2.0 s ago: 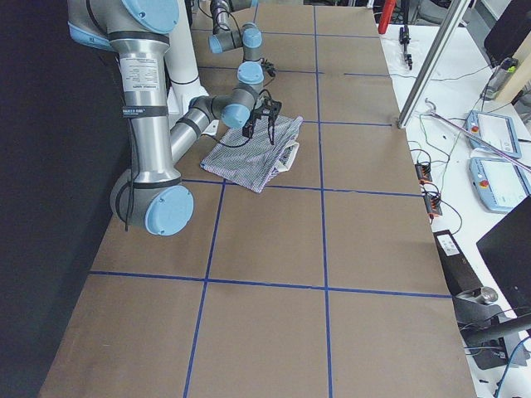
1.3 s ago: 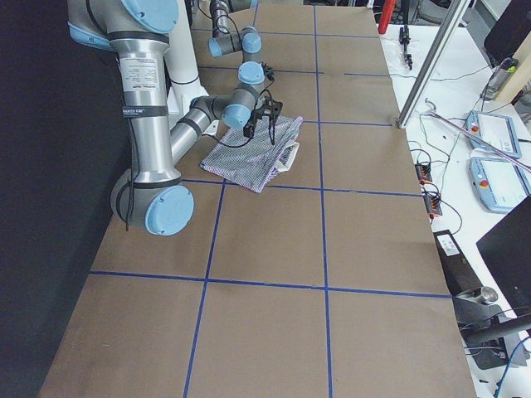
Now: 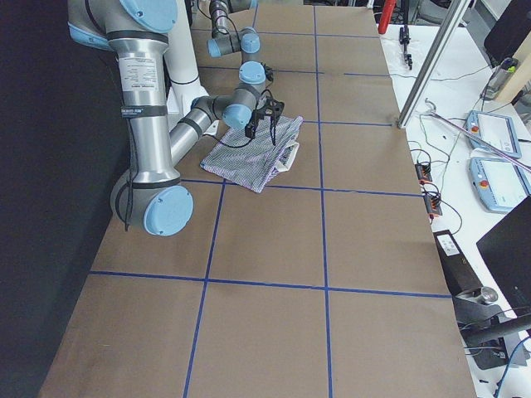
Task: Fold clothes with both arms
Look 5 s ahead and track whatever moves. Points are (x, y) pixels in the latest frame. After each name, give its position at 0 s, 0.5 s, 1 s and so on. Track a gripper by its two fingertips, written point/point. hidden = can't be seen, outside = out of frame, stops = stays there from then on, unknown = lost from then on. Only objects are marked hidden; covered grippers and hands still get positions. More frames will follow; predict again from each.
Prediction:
striped shirt: (256, 149) (256, 148) (258, 146) (270, 135) (283, 126) (294, 122) (299, 120) stops
robot's left gripper: (250, 106)/(252, 109) (252, 107)/(252, 107) (265, 102)/(266, 102) (283, 95)/(283, 95) (306, 89)/(306, 90) (324, 89)/(324, 89) (340, 94)/(340, 94) (347, 89)/(348, 92) (347, 80)/(350, 88) (332, 72)/(334, 80) (320, 68)/(322, 75)
robot's right gripper: (261, 120)/(253, 137) (262, 120)/(253, 137) (264, 120)/(255, 138) (266, 123)/(257, 140) (267, 125)/(258, 142) (269, 127)/(260, 144) (270, 127)/(261, 144) (271, 127)/(262, 144) (277, 125)/(268, 142) (277, 120)/(270, 135) (274, 115)/(269, 128)

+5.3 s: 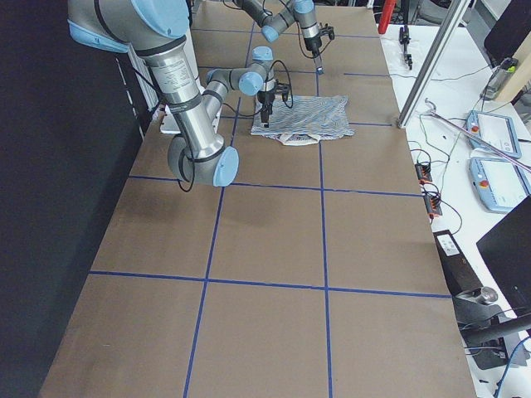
robot's right gripper: (265, 116)/(263, 127) (260, 123)/(260, 133) (259, 127)/(261, 137) (260, 130)/(262, 139) (263, 134)/(265, 143) (263, 141)/(265, 150) (264, 137)/(267, 147) (278, 125)/(282, 135) (280, 128)/(285, 137) (278, 134)/(283, 143) (281, 144)/(285, 153)

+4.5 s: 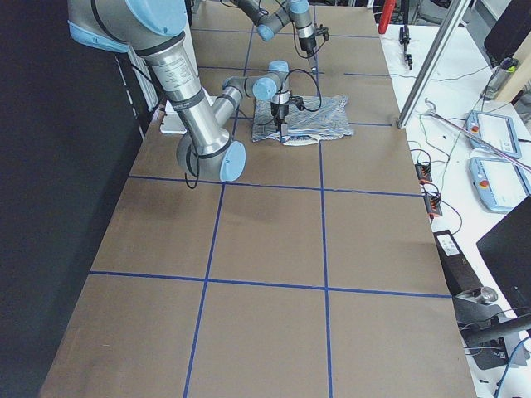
robot's left gripper: (313, 67)/(314, 75) (313, 68)/(314, 76) (313, 68)/(314, 76) (314, 67)/(315, 75) (313, 67)/(314, 75) (313, 66)/(314, 74) (313, 66)/(314, 74) (310, 66)/(312, 74) (278, 80)/(285, 88) (255, 92)/(264, 101) (251, 95)/(259, 103)
robot's right gripper: (278, 134)/(283, 143) (281, 144)/(285, 153) (287, 143)/(292, 153) (308, 129)/(314, 139) (317, 124)/(323, 133) (320, 131)/(326, 140) (335, 145)/(343, 154) (338, 141)/(346, 153) (325, 134)/(330, 148) (318, 129)/(322, 144) (318, 129)/(321, 144)

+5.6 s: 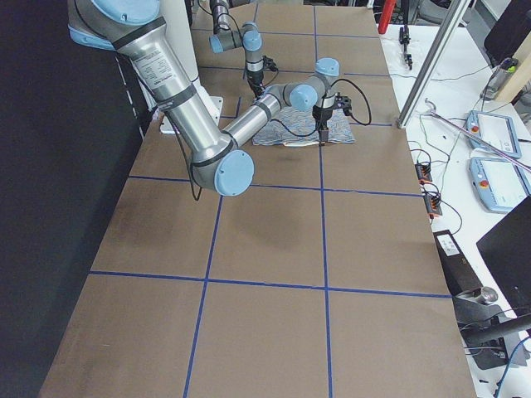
robot's right gripper: (317, 131)/(321, 145) (317, 131)/(321, 146) (304, 121)/(302, 135) (275, 114)/(266, 127) (266, 119)/(254, 129) (266, 124)/(253, 133) (267, 123)/(254, 132) (267, 125)/(253, 134) (266, 127)/(253, 136) stops

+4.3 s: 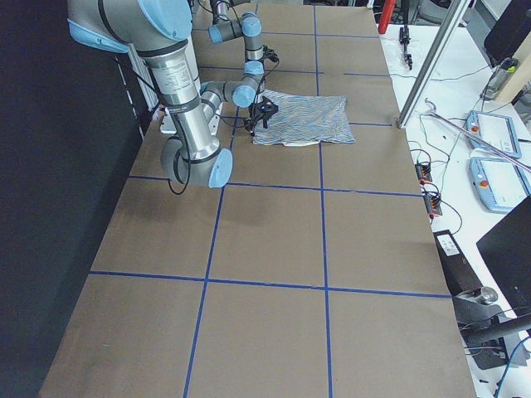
striped shirt: (302, 120) (301, 120) (300, 120) (299, 120) (294, 120) (290, 119) (291, 119) (292, 119) (294, 119) (300, 119) (305, 119)
robot's left gripper: (259, 94)/(259, 94) (259, 94)/(259, 94) (259, 94)/(259, 94) (259, 94)/(259, 94) (252, 93)/(253, 93) (238, 90)/(238, 90) (246, 88)/(246, 88) (259, 88)/(259, 88) (267, 87)/(267, 88) (299, 88)/(300, 88) (323, 82)/(327, 86)
robot's right gripper: (264, 129)/(253, 135) (264, 127)/(253, 134) (261, 129)/(258, 131) (260, 127)/(259, 128) (256, 123)/(255, 124) (245, 115)/(244, 116) (249, 113)/(248, 115) (266, 116)/(264, 118) (277, 114)/(276, 116) (307, 116)/(306, 117) (334, 122)/(328, 131)

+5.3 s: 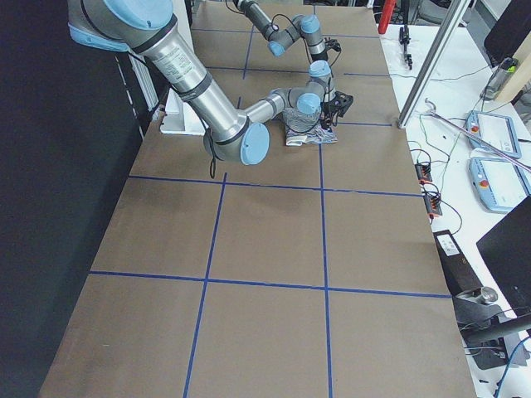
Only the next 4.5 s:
robot's left gripper: (324, 78)/(330, 85) (328, 63)/(333, 70) (330, 55)/(335, 61) (331, 54)/(336, 60) (329, 53)/(335, 59) (330, 47)/(335, 53) (331, 23)/(332, 31) outside/(325, 3) outside outside
robot's right gripper: (341, 116)/(332, 130) (332, 112)/(328, 126) (320, 115)/(322, 126) (321, 123)/(326, 132) (337, 133)/(344, 140) (349, 135)/(358, 144) (355, 154)/(364, 169) (338, 205)/(348, 229) (307, 249)/(315, 278) (299, 261)/(307, 290)

